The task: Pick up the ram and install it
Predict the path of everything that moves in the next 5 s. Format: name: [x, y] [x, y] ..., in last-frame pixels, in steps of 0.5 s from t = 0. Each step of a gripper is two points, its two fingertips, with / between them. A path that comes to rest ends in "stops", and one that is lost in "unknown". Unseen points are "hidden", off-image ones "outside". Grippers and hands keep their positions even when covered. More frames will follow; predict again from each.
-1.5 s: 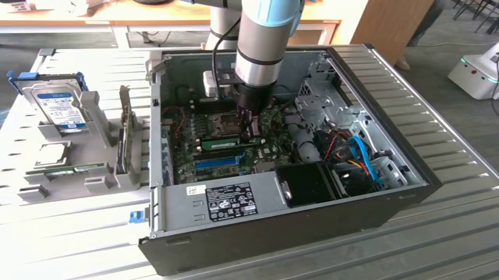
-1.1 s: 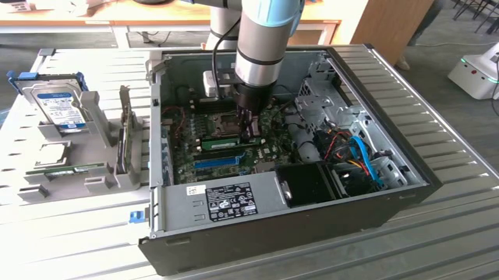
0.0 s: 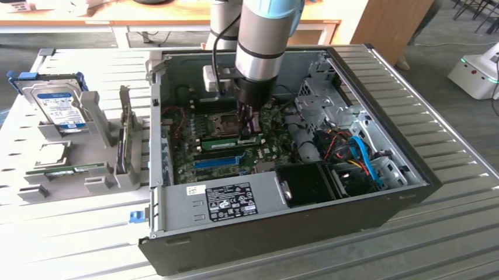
black robot gripper: [246, 140]/[244, 134] [247, 135]/[245, 129] [247, 130]/[246, 124] [248, 124]/[246, 117] [249, 118]/[247, 112] [250, 113]/[248, 107] [250, 109]/[249, 103] [251, 104]/[250, 98] [252, 101]/[250, 94] stops

